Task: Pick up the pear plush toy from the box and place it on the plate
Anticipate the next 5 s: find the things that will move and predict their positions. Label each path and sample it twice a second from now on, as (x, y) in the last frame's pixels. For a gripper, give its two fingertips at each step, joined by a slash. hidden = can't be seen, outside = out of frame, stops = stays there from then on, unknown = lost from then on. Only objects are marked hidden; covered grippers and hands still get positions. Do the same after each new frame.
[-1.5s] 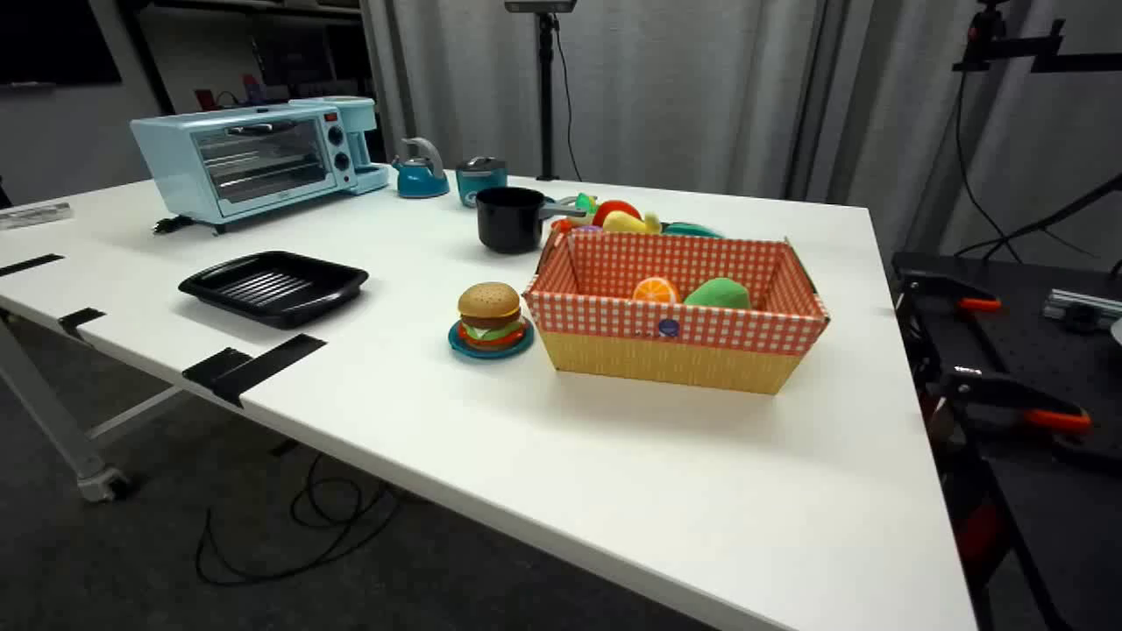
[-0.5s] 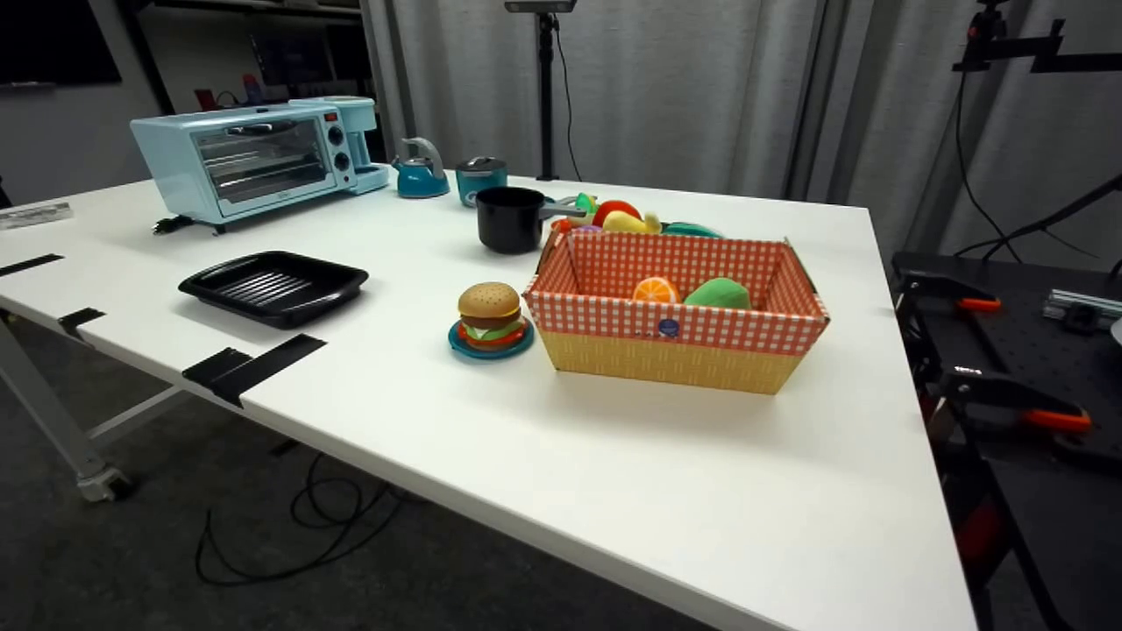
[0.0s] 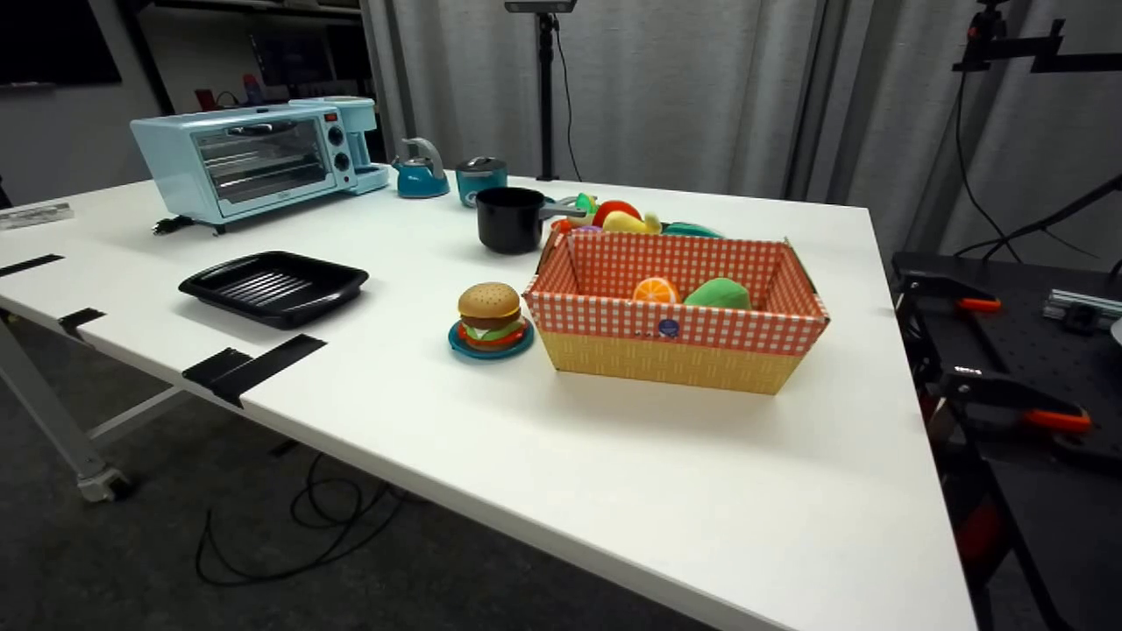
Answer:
gripper: outside outside outside (793, 19)/(795, 28) (763, 95)/(770, 113) (746, 145)/(766, 167) (744, 156)/(772, 178) (755, 186)/(782, 215) (745, 211)/(766, 244) (722, 230)/(740, 264) (698, 257)/(714, 292)

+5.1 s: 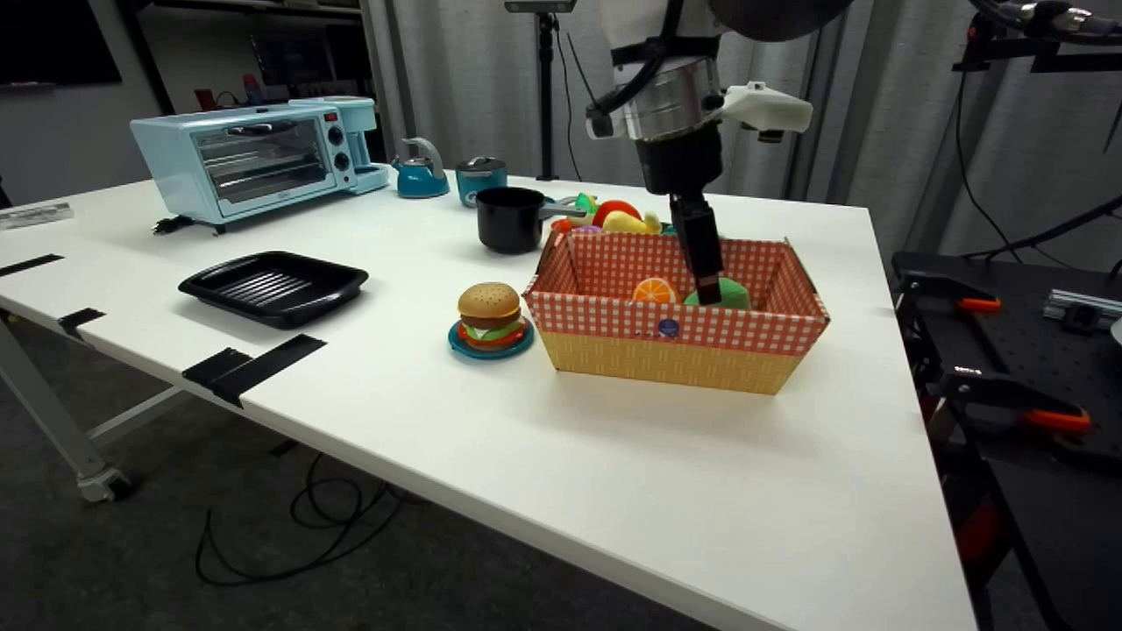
green pear plush toy: (715, 305) (716, 303) (716, 301) (717, 300) (720, 305) (719, 307) (710, 284) (697, 232) (678, 170) (679, 157) (675, 165)
gripper: (695, 265)/(710, 300) (691, 272)/(705, 308) (691, 273)/(705, 309) (695, 279)/(707, 318) (705, 294)/(714, 333) (712, 315)/(715, 332) (703, 300)/(704, 308) (688, 239)/(688, 245) (669, 176)/(667, 182) (680, 155)/(678, 160) (674, 170)/(671, 176)

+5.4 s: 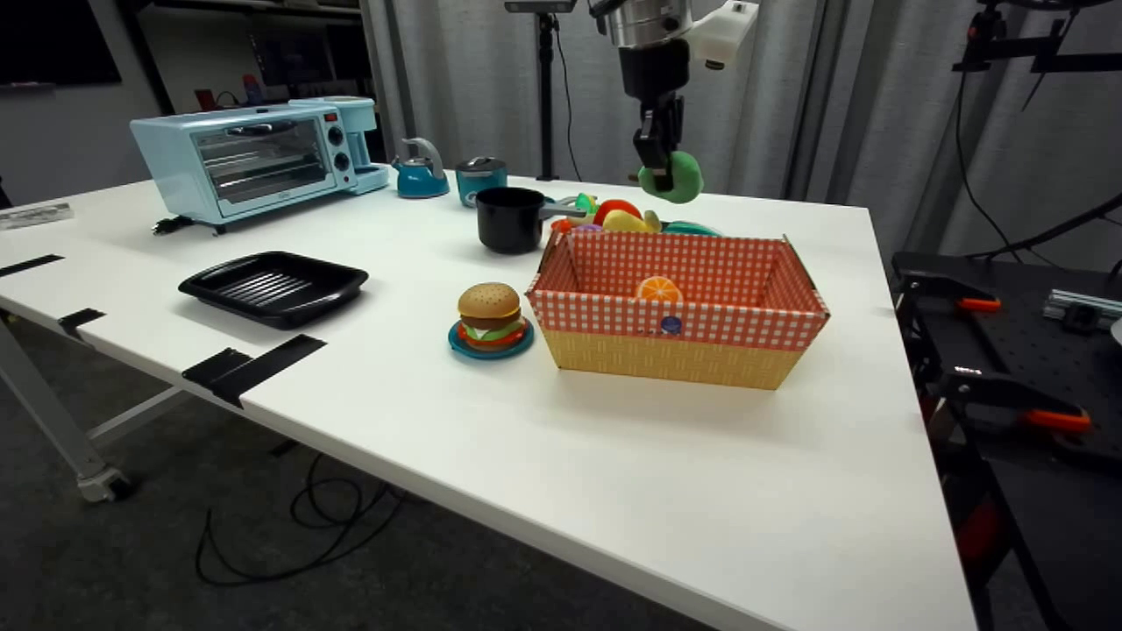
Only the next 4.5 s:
green pear plush toy: (671, 175) (663, 170) (661, 174) (663, 188) (663, 210) stops
gripper: (667, 181)/(664, 187) (658, 173)/(654, 179) (658, 174)/(651, 183) (663, 160)/(640, 189) (664, 153)/(637, 189) (659, 149)/(632, 185) (660, 150)/(632, 186) (660, 147)/(633, 185) (673, 128)/(647, 170) (684, 124)/(658, 166)

